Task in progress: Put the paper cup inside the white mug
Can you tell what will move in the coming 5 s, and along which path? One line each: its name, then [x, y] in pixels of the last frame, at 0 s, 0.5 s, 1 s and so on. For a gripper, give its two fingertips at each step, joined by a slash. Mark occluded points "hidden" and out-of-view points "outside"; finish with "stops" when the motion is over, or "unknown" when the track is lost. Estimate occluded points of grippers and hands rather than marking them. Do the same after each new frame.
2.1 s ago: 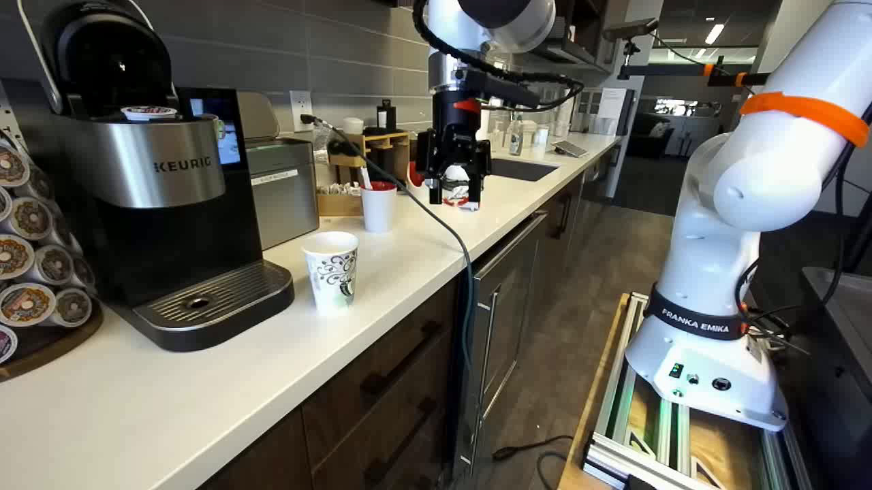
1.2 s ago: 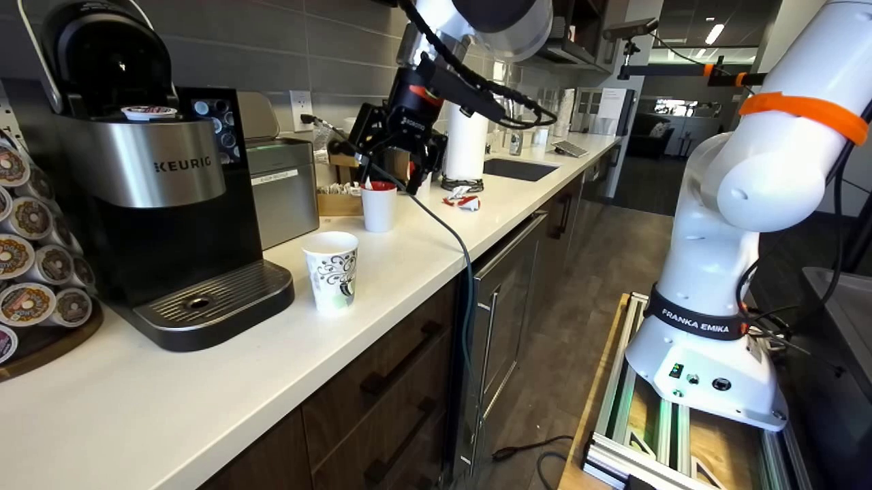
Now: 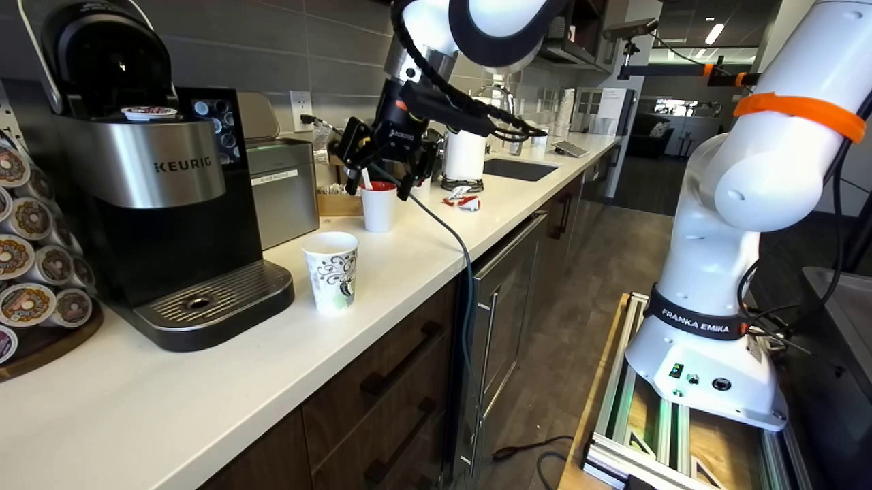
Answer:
patterned paper cup: [331, 272] [331, 272] [331, 272] [331, 272] [331, 270] [332, 268] [337, 259] [370, 208] [406, 160] [408, 127] [404, 102]
gripper: [399, 198]/[352, 193] [380, 207]/[335, 205] [378, 216]/[329, 216] [381, 217]/[332, 217] [379, 227]/[340, 230] [378, 239]/[345, 243] [361, 243]/[356, 244] [371, 207]/[369, 207] [430, 150]/[429, 150] [436, 135]/[435, 134] [428, 92]/[426, 91]

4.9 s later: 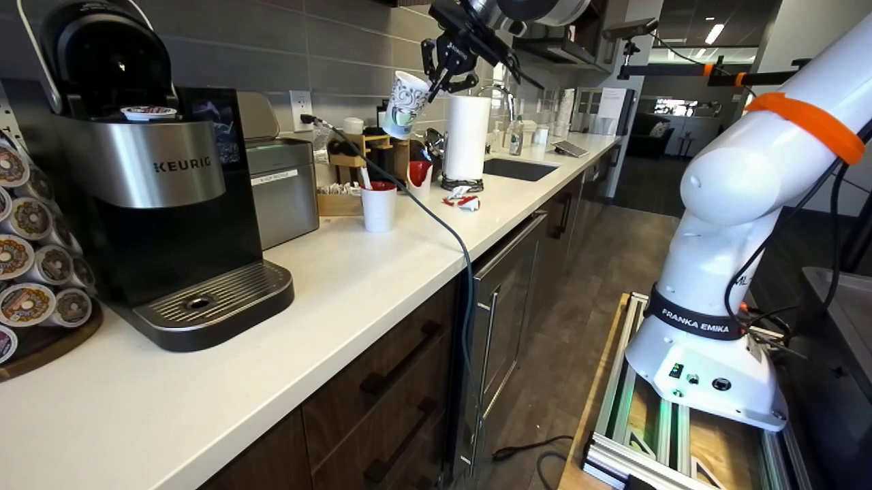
patterned paper cup: [405, 103] [400, 101] [373, 132] [363, 137] [365, 120] [370, 136] [375, 148] [376, 148] [377, 148] [374, 146] [383, 137]
gripper: [430, 100]/[428, 99] [424, 92]/[422, 91] [393, 120]/[392, 120] [383, 128]/[381, 127] [385, 110]/[384, 109] [387, 125]/[386, 124] [389, 142]/[388, 142] [390, 139]/[389, 139] [394, 142]/[393, 141] [387, 135]/[386, 134] [401, 128]/[400, 127]

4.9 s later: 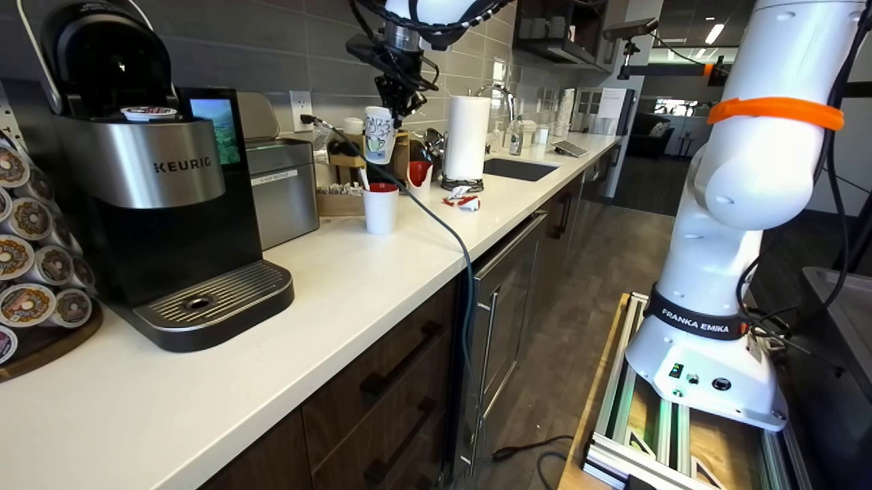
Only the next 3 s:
patterned paper cup: [380, 135] [394, 148] [388, 157] [381, 159] [378, 163] [377, 168] [376, 173]
gripper: [397, 126]/[396, 126] [412, 140]/[410, 139] [405, 146]/[404, 146] [396, 148]/[395, 147] [393, 151]/[392, 150] [405, 155]/[389, 148] [429, 138]/[399, 129]

